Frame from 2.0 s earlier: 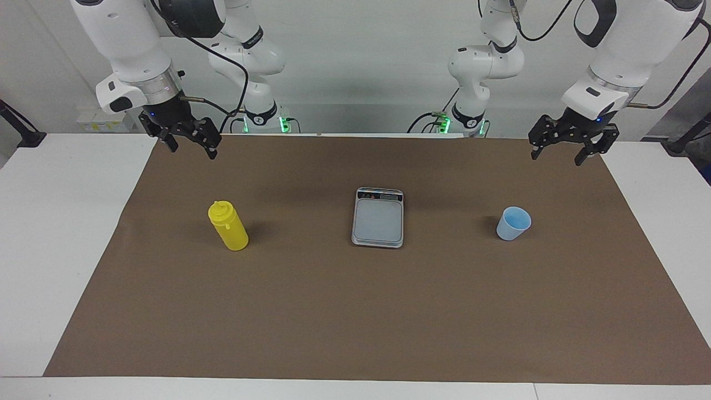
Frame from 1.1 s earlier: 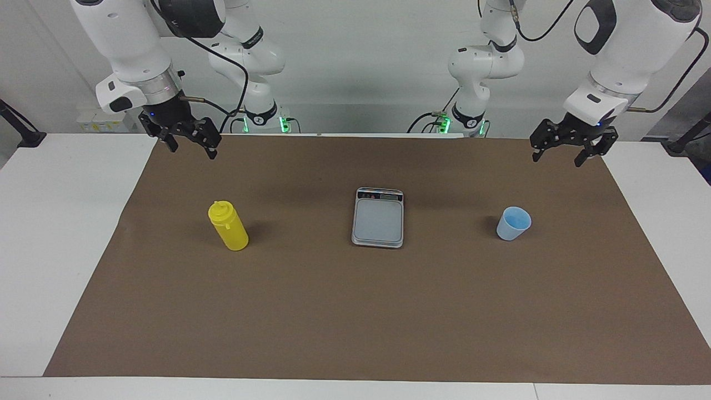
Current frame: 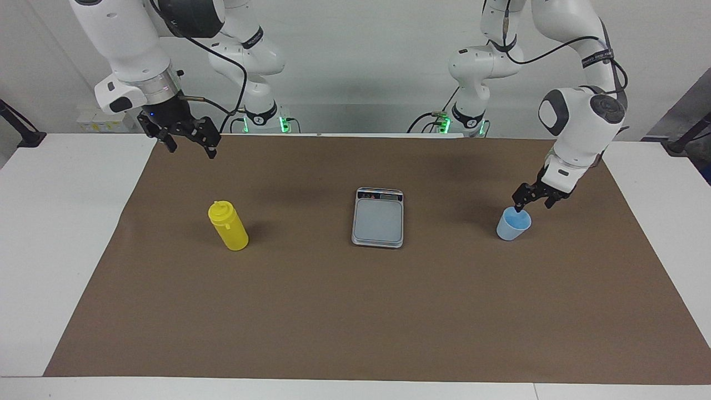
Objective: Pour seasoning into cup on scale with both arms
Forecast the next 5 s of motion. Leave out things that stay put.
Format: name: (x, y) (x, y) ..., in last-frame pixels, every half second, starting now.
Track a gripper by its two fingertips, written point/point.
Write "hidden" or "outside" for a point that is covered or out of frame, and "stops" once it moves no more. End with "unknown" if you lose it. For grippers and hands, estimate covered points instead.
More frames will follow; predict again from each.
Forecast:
blue plastic cup: (513, 223) (513, 223) (513, 223) (519, 218) (512, 204) (484, 198) (431, 198) (385, 209) (377, 215) stops
robot's left gripper: (520, 211)/(548, 207) (512, 220)/(538, 215) (513, 223)/(528, 220) (530, 219)/(530, 219) (528, 208)/(528, 208) (499, 200)/(500, 200) (447, 198)/(448, 198) (392, 208)/(393, 208) (389, 216)/(390, 216) (390, 217)/(391, 217) (384, 217)/(404, 216)
robot's right gripper: (175, 150)/(212, 155) (175, 150)/(212, 155) (175, 150)/(212, 155) (175, 150)/(212, 155) (175, 150)/(212, 155) (175, 150)/(212, 155) (175, 147)/(212, 153) (160, 147)/(184, 162) (171, 182)/(175, 206) (177, 216)/(177, 242) (198, 228)/(200, 255)

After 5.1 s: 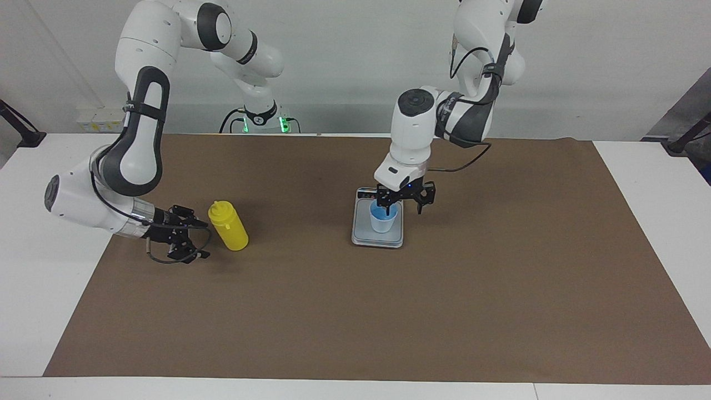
yellow seasoning bottle: (229, 226) (229, 226) (233, 226) (262, 224) (303, 226) (320, 233) (325, 242) (334, 246) (345, 247) (347, 244) (350, 242)
robot's left gripper: (390, 216)/(418, 214) (447, 203)/(483, 202) (509, 179)/(547, 182) (536, 157)/(578, 160) (535, 154)/(575, 159) (534, 145)/(574, 150) stops
robot's right gripper: (206, 228)/(208, 255) (225, 222)/(226, 248) (237, 219)/(239, 236) (263, 218)/(266, 235) (301, 219)/(306, 236) (316, 229)/(323, 244) (319, 237)/(331, 249) (331, 241)/(345, 253) (339, 242)/(355, 253) stops

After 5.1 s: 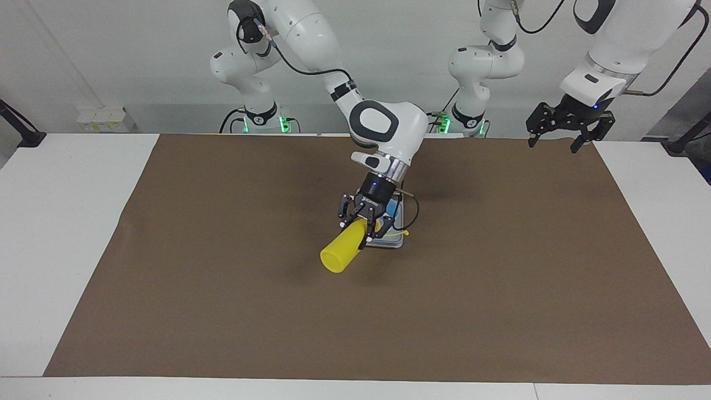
yellow seasoning bottle: (350, 242) (351, 241) (340, 233) (328, 226) (308, 215) (287, 213) (257, 213) (244, 214) (242, 216) stops
robot's right gripper: (342, 239)/(360, 249) (344, 238)/(361, 248) (336, 228)/(350, 239) (325, 219)/(332, 233) (309, 208)/(311, 224) (292, 208)/(292, 225) (256, 206)/(256, 223) (245, 209)/(245, 225) (243, 206)/(245, 227) (217, 199)/(221, 222) (186, 197)/(203, 215)

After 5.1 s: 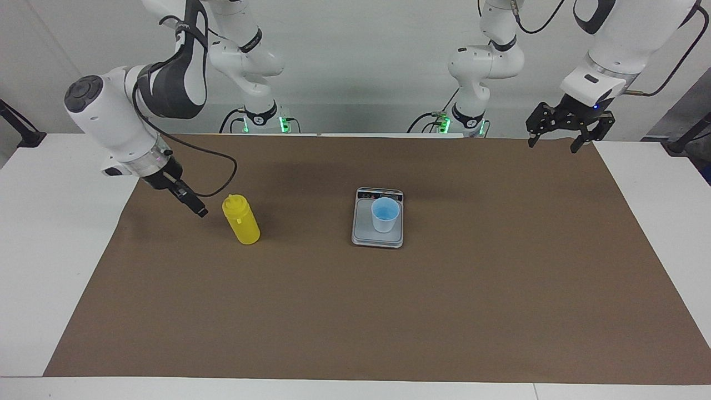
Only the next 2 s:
robot's right gripper: (186, 196)/(204, 213) (189, 174)/(225, 182) (183, 151)/(220, 158) stops

